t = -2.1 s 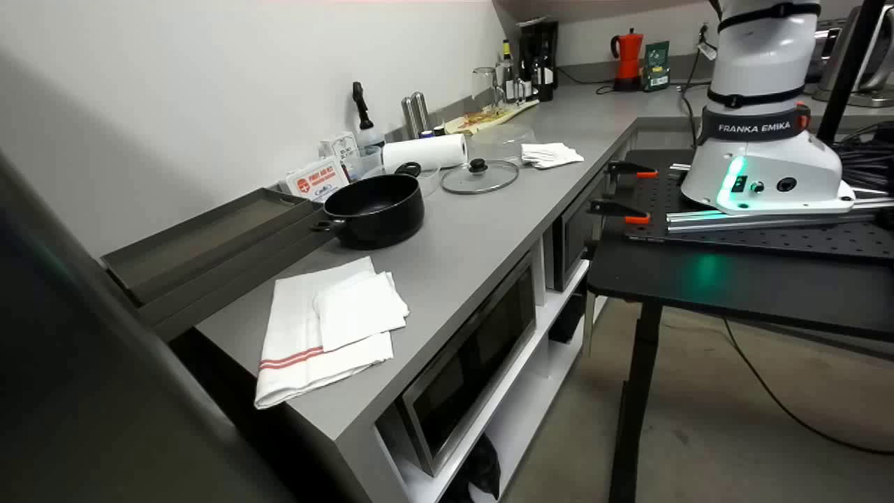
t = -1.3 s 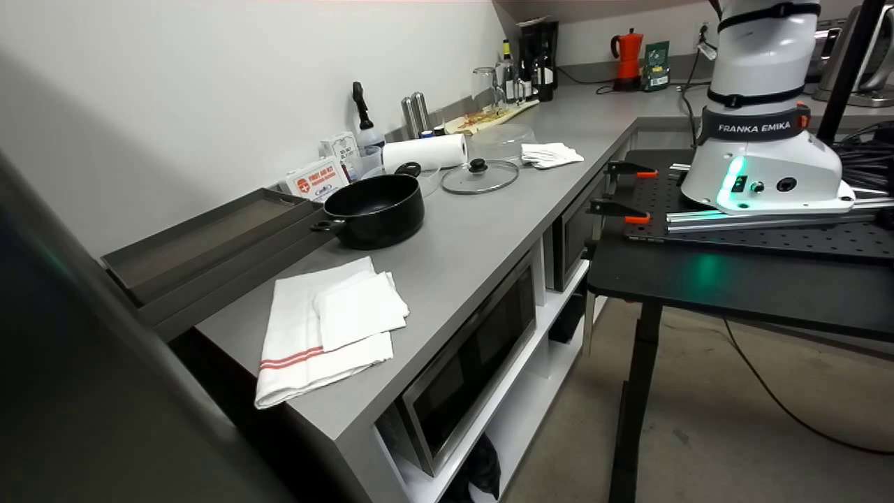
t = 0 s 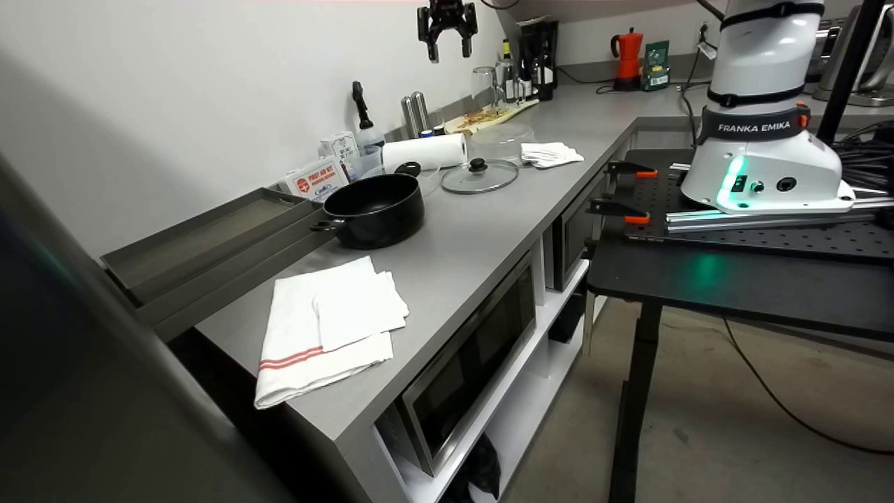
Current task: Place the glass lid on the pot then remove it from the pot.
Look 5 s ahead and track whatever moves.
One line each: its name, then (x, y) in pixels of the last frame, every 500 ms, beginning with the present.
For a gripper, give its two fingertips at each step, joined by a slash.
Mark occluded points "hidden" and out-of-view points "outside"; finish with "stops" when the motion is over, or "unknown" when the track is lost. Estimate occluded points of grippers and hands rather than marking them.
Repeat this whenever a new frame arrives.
gripper: (465, 58)/(436, 64) (468, 88)/(440, 95) (475, 107)/(447, 114) (481, 122)/(453, 129) (484, 138)/(457, 144) (490, 149)/(463, 155) (494, 153)/(467, 159) (492, 159)/(469, 164) (490, 161)/(470, 166) stops

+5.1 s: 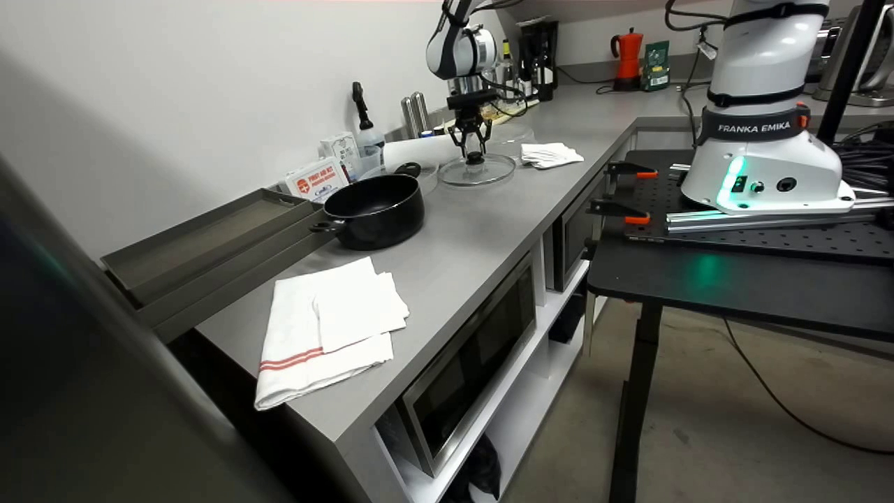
glass lid with black knob: (476, 169) (472, 137) (469, 116) (462, 109) (425, 111) (391, 117) (375, 143) (374, 165) (371, 179) (371, 187) (371, 190)
gripper: (483, 155)/(469, 159) (479, 122)/(464, 124) (478, 103)/(462, 105) (473, 89)/(458, 91) (443, 78)/(428, 81) (397, 97)/(380, 102) (381, 121)/(364, 127) (379, 146)/(364, 154) (375, 158)/(360, 166) (375, 165)/(360, 173) (374, 171)/(360, 179)

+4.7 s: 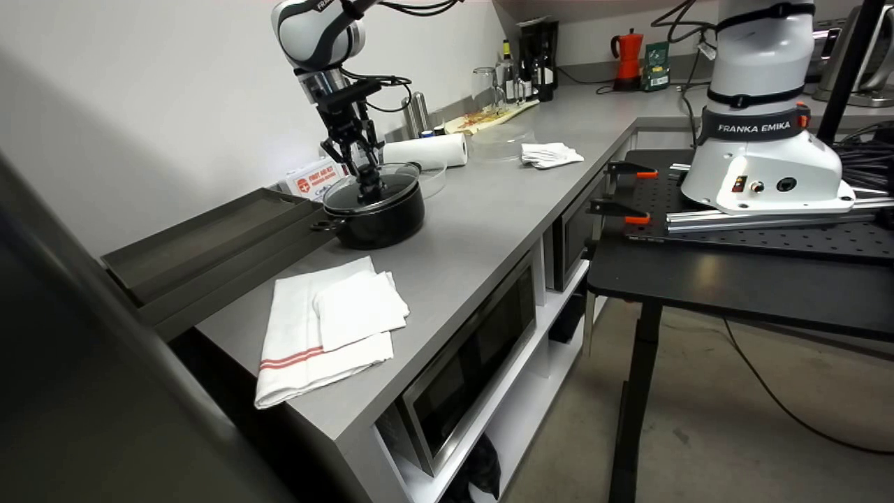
gripper: (375, 167)/(360, 175) (374, 171)/(359, 180) (374, 171)/(359, 179) (376, 158)/(349, 173) (371, 152)/(342, 167) (365, 146)/(335, 160) (350, 121)/(317, 132) (346, 93)/(312, 103) (348, 86)/(313, 91) (378, 93)/(345, 100) (403, 106)/(372, 115)

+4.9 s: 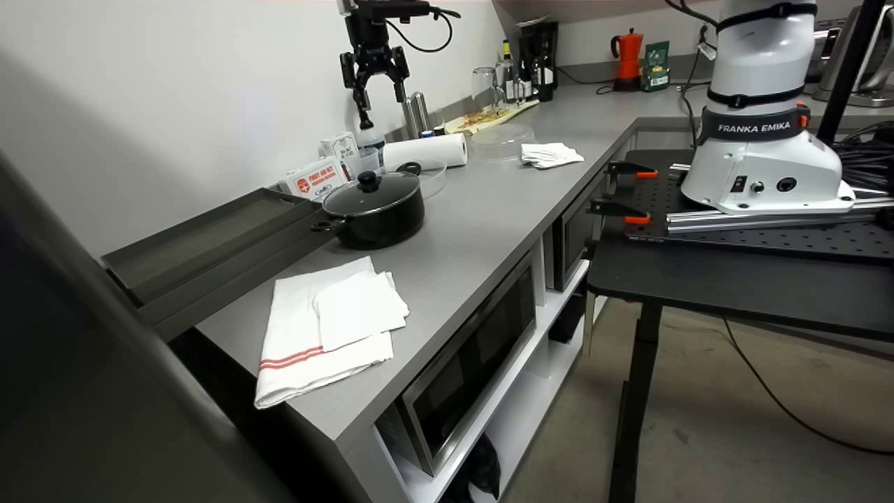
gripper: (400, 102)/(368, 111) (405, 120)/(374, 130) (396, 138)/(366, 149) (389, 149)/(359, 161) (386, 157)/(357, 170) (383, 161)/(353, 175) (382, 164)/(353, 179) (384, 168)/(356, 183) (381, 172)/(360, 184) (377, 175)/(362, 183) (369, 167)/(353, 175)

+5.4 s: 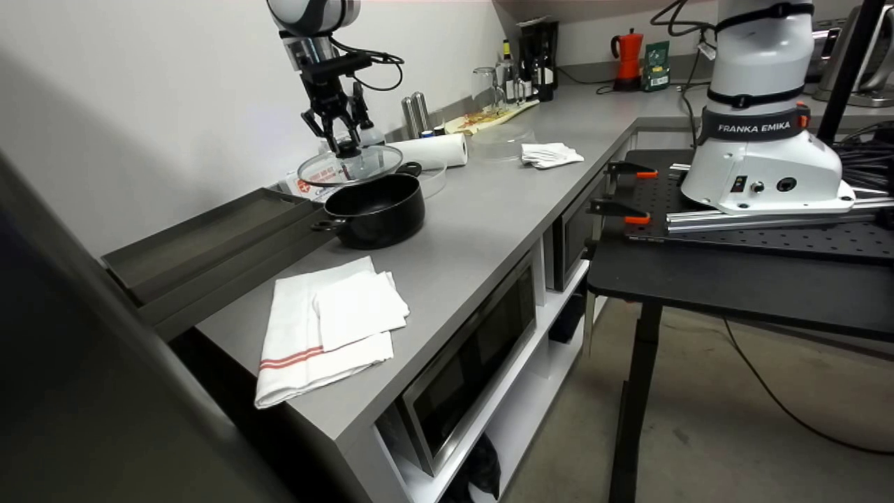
glass lid with black knob: (351, 165) (366, 148) (397, 148) (425, 155) (446, 170) (467, 186) (474, 202) (466, 215) (458, 229) (453, 242) (453, 249)
gripper: (357, 146)/(340, 153) (372, 129)/(356, 136) (402, 125)/(386, 132) (433, 131)/(419, 138) (461, 148)/(448, 156) (471, 165)/(459, 175) (473, 179)/(462, 189) (466, 192)/(455, 203) (457, 207)/(446, 218) (453, 220)/(442, 231) (456, 227)/(445, 239)

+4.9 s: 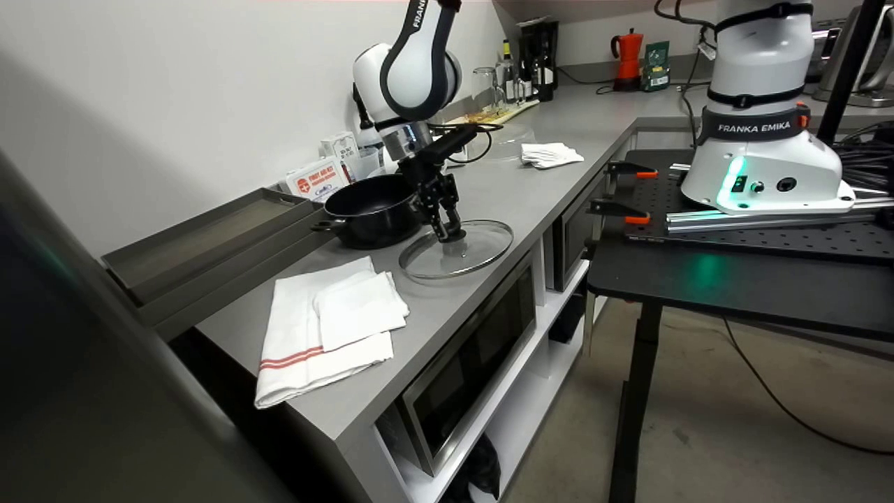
glass lid with black knob: (455, 249) (441, 254) (436, 257) (439, 254) stops
gripper: (455, 227)/(444, 238) (442, 233)/(430, 244) (437, 235)/(426, 245) (440, 232)/(429, 243) (442, 232)/(431, 243) (444, 231)/(433, 243) (444, 229)/(431, 243) (446, 220)/(425, 242) (442, 217)/(421, 238) (428, 181)/(403, 199) (435, 136)/(407, 149)

